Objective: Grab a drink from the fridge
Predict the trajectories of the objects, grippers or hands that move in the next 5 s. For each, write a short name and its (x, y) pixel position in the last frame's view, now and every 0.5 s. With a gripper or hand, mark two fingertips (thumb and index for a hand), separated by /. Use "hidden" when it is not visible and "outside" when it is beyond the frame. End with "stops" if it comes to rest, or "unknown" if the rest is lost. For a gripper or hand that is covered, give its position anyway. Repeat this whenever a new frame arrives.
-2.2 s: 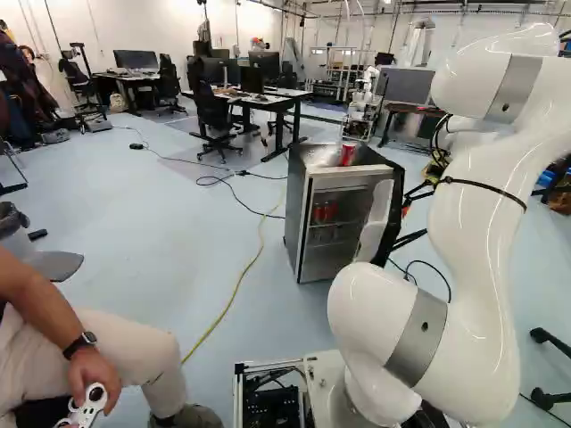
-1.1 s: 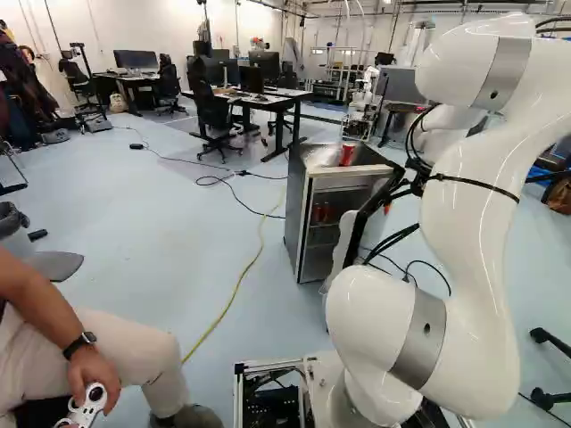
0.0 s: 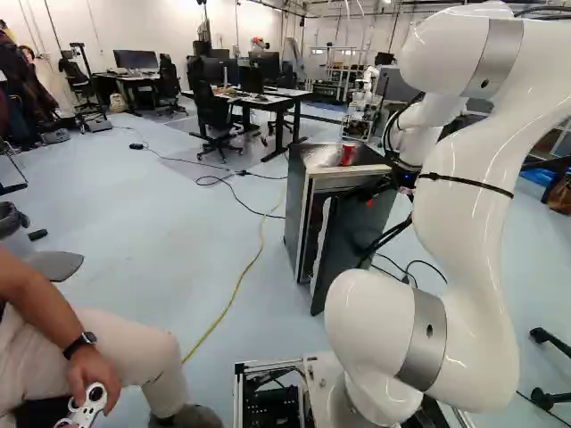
black mini fridge door: (352, 238) (349, 235) (347, 232) (346, 230) stops
robot's right gripper: (370, 209)/(405, 222) (363, 204)/(397, 215) (355, 200)/(389, 209) (348, 196)/(381, 205) (341, 194)/(373, 202) (335, 193)/(368, 200) (332, 193)/(364, 199) stops

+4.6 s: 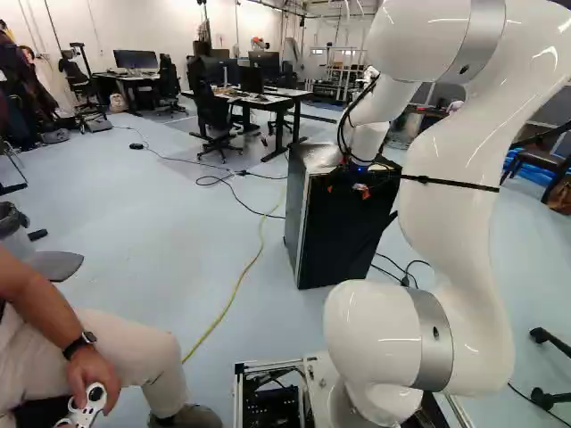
robot's right gripper: (331, 191)/(362, 198) (330, 190)/(362, 197) (330, 193)/(363, 200) (331, 194)/(365, 201) (334, 186)/(367, 193) (336, 173)/(371, 179) (340, 154)/(374, 160) (338, 144)/(373, 148) (335, 151)/(369, 154) (333, 156)/(366, 158) (334, 161)/(366, 163)

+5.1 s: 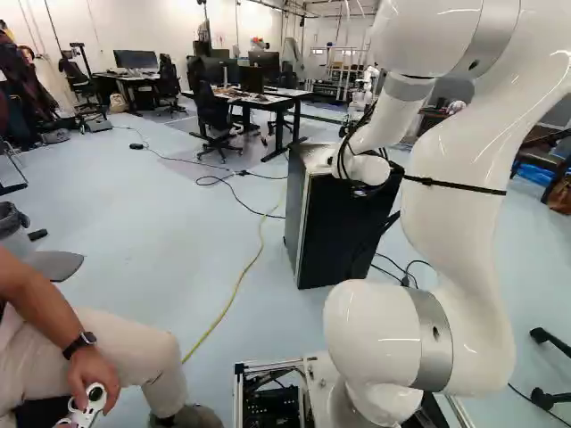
white game controller: (82, 413) (82, 413) (82, 413) (82, 413) (81, 413) (80, 413) (84, 416) (90, 424) (90, 399) (90, 374) (90, 350)
human hand (with wristwatch) on the right: (82, 407)/(105, 414) (77, 410)/(106, 413) (78, 409)/(105, 414) (76, 407)/(106, 414) (75, 408)/(105, 414) (76, 408)/(104, 415) (92, 410)/(108, 416) (104, 394)/(129, 387) (114, 367)/(139, 356) (124, 339)/(148, 326) (134, 312)/(157, 295)
robot's right gripper: (334, 160)/(365, 162) (331, 157)/(362, 159) (333, 154)/(362, 156) (333, 152)/(362, 154) (341, 152)/(353, 153) (343, 147)/(354, 147) (343, 142)/(355, 143) (341, 143)/(352, 143) (335, 144)/(347, 145) (327, 150)/(339, 150) (317, 161)/(330, 162)

